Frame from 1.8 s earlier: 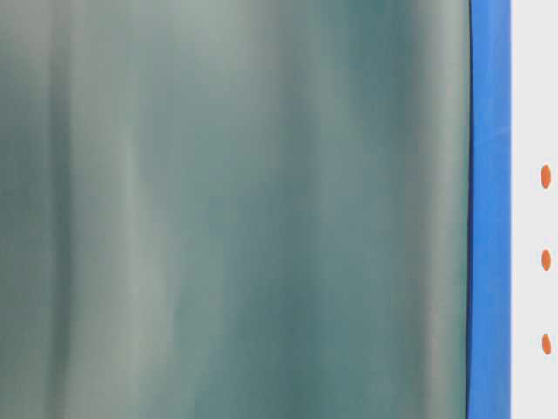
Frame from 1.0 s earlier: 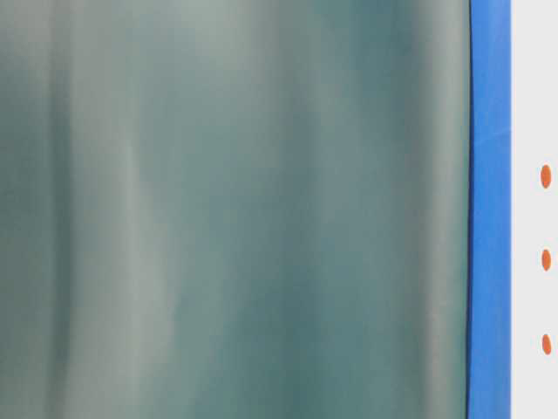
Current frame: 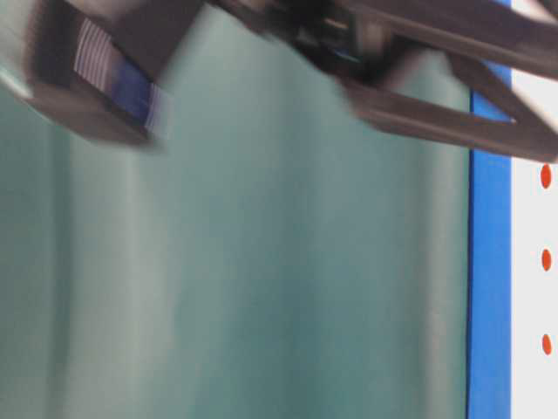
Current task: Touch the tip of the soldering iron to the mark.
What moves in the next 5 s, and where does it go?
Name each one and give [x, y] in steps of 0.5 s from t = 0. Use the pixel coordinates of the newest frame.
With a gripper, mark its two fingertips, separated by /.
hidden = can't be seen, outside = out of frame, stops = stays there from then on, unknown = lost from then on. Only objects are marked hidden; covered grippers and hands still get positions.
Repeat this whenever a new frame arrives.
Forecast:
red-handled soldering iron: hidden hidden hidden hidden hidden hidden hidden [439, 170] [415, 172] [391, 174] [389, 174]
black robot gripper: [556, 74]/[556, 154] outside outside outside outside outside outside [466, 150]/[453, 155] [438, 155]/[428, 158] [409, 160]/[400, 163] [406, 158]/[399, 160]

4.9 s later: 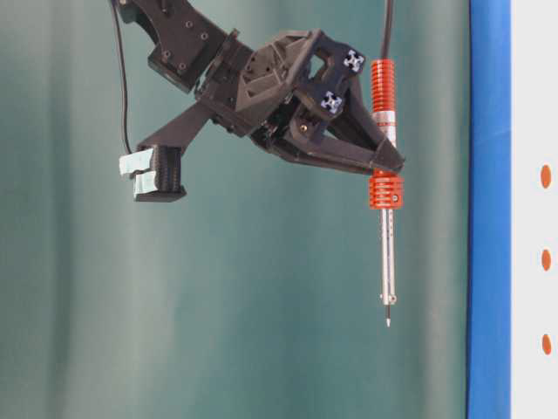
red-handled soldering iron: [385, 180] [404, 150] [425, 146] [447, 159] [470, 171] [502, 186] [510, 192] [513, 194] [513, 194] [509, 193] [419, 186]
black robot gripper: [403, 164]/[395, 167] [420, 132]/[413, 136] [441, 127]/[433, 131] [464, 140]/[455, 144] [486, 152]/[478, 156] [518, 171]/[509, 174] [526, 176]/[518, 178] [529, 176]/[521, 179] [529, 175]/[521, 178] [525, 175]/[516, 178] [435, 169]/[427, 172]

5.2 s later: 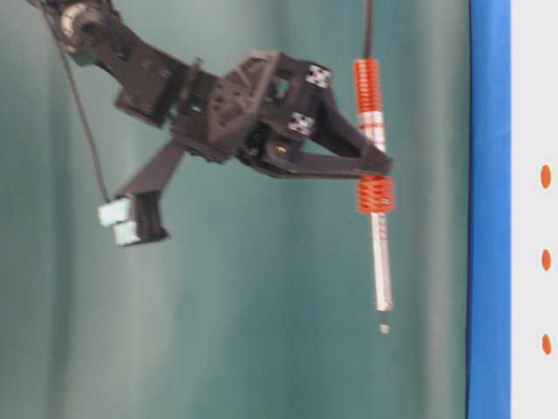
red-handled soldering iron: [375, 183] [374, 148] [373, 111] [381, 82] [436, 95] [493, 108] [504, 109] [513, 111] [513, 111] [513, 111] [416, 114]
black robot gripper: [391, 166]/[383, 168] [389, 129]/[381, 133] [389, 91]/[381, 96] [396, 62]/[388, 67] [451, 75]/[443, 80] [509, 88]/[500, 92] [520, 89]/[511, 94] [528, 91]/[520, 95] [528, 91]/[520, 95] [528, 91]/[520, 95] [433, 96]/[424, 100]

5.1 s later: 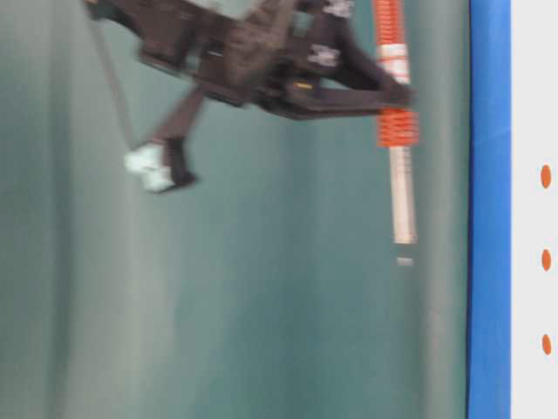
red-handled soldering iron: [396, 114] [350, 106] [364, 27] [376, 6] [450, 17] [497, 22] [512, 21] [522, 20] [522, 20] [522, 20] [516, 22]
black robot gripper: [412, 97]/[404, 101] [366, 89]/[358, 93] [380, 11]/[372, 16] [392, 0]/[384, 0] [465, 0]/[457, 2] [513, 1]/[504, 6] [528, 0]/[519, 5] [538, 0]/[529, 5] [539, 0]/[530, 5] [539, 0]/[530, 5] [532, 2]/[524, 7]

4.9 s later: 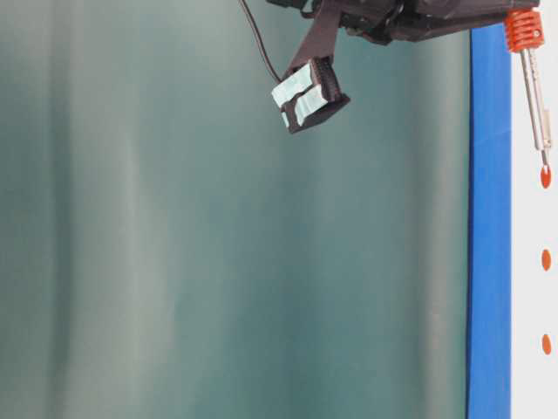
red-handled soldering iron: [522, 20] [482, 31] [373, 17] [376, 10] hidden hidden hidden [511, 67] [545, 174] hidden hidden
black robot gripper: [539, 0]/[530, 5] [498, 10]/[489, 17] [390, 0]/[382, 5] [393, 0]/[385, 0] outside outside outside [544, 32]/[528, 43] [554, 147]/[550, 155] outside outside

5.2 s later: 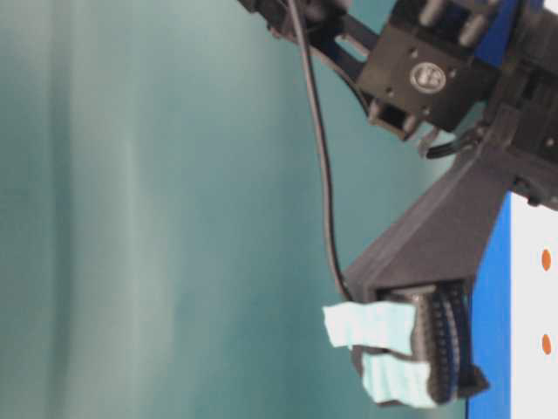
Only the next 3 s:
black robot gripper: outside outside outside outside [552, 105]/[475, 129] [530, 124]/[460, 142] [451, 177]/[406, 176]

